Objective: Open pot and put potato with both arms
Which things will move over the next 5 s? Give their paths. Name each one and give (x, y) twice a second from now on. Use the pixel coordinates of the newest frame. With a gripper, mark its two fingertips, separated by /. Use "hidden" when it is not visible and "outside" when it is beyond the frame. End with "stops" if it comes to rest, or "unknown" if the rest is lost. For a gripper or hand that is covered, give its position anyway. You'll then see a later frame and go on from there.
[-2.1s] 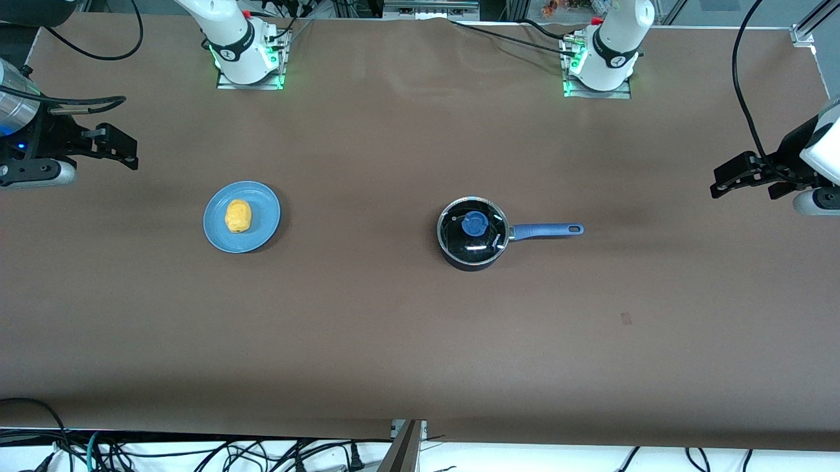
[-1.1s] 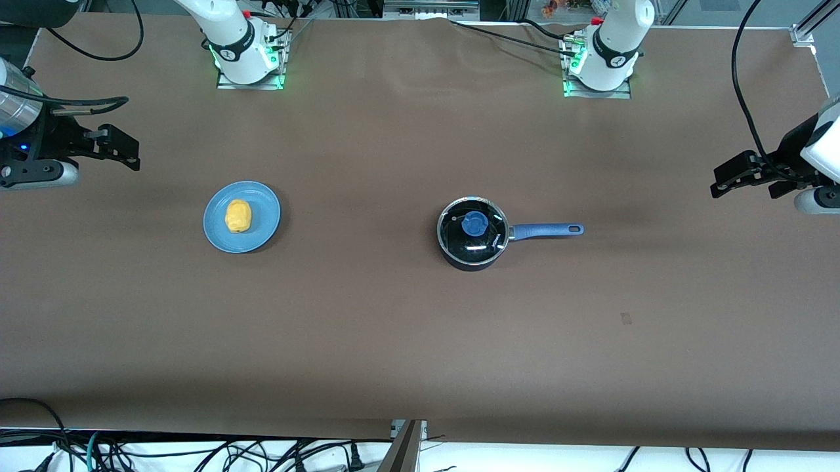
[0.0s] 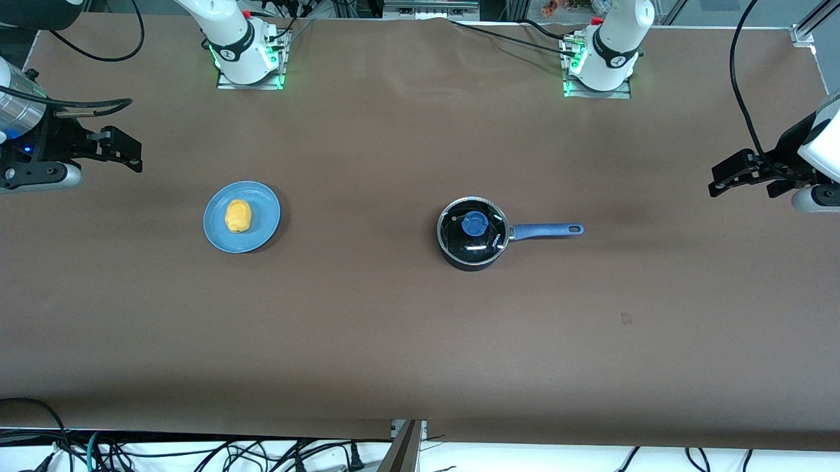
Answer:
robot's left gripper: (712, 191)/(767, 191) (707, 197)/(761, 198) (668, 211)/(718, 214) (609, 212)/(655, 215) (516, 210)/(559, 210) (463, 214)/(501, 214) (450, 210)/(486, 212) (453, 212)/(490, 215) (457, 216)/(494, 220) (460, 218)/(490, 221) (460, 219)/(487, 222)
robot's right gripper: (81, 171)/(137, 167) (82, 171)/(138, 167) (83, 171)/(139, 167) (84, 172)/(140, 167) (82, 176)/(138, 171) (79, 177)/(135, 173) (112, 202)/(162, 198) (156, 221)/(198, 219) (190, 228)/(227, 228) (211, 225)/(246, 224) (218, 224)/(251, 223)

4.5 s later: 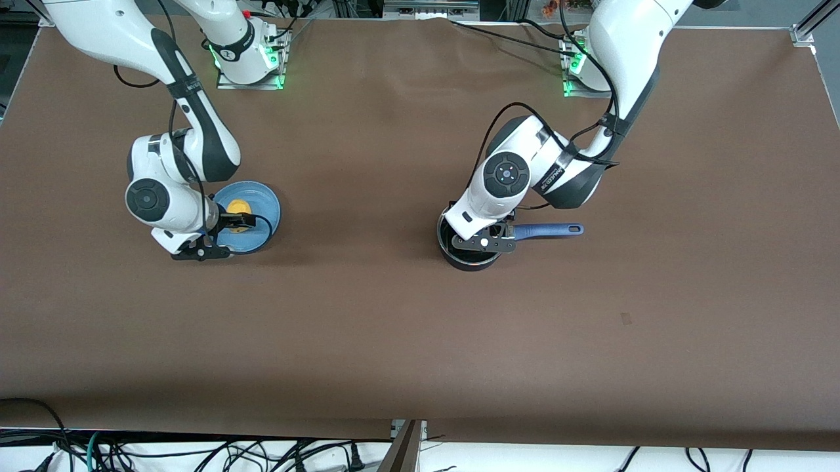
yellow potato: (238, 215) (237, 218) (236, 220) (264, 219) (312, 216) (369, 210) (439, 215) (466, 222) (472, 228) (474, 237) (475, 240)
glass lid with blue knob: (472, 229) (472, 231) (472, 233) (496, 239) (535, 249) (580, 259) (636, 261) (641, 251) (639, 249) (650, 256) (654, 258)
robot's left gripper: (460, 218)/(490, 221) (460, 220)/(487, 222) (462, 221)/(485, 223) (463, 222)/(486, 224) (494, 221)/(519, 224) (578, 245)/(603, 251) (647, 253)/(671, 260) (635, 232)/(657, 239) (639, 238)/(660, 246) (651, 247)/(677, 255) (649, 241)/(688, 253)
robot's right gripper: (212, 225)/(247, 224) (220, 225)/(251, 223) (226, 226)/(247, 225) (225, 235)/(249, 232) (268, 233)/(293, 230) (353, 219)/(377, 219) (434, 223)/(456, 225) (457, 230)/(478, 234) (457, 230)/(480, 234) (435, 232)/(470, 238) (360, 235)/(402, 231)

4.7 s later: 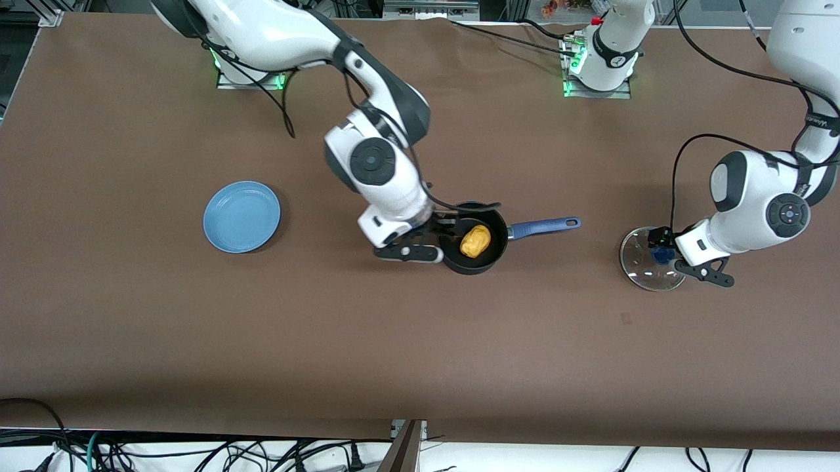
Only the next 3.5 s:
robot's left gripper: (652, 245)/(686, 256) (631, 234)/(673, 242) (630, 227)/(677, 234) (653, 210)/(708, 214) (681, 179)/(731, 179) (669, 181)/(719, 182) (676, 183)/(728, 184) (698, 190)/(751, 189)
robot's right gripper: (414, 235)/(452, 237) (313, 241)/(357, 235) (167, 223)/(216, 214) (101, 182)/(154, 178) (79, 157)/(133, 156) stops

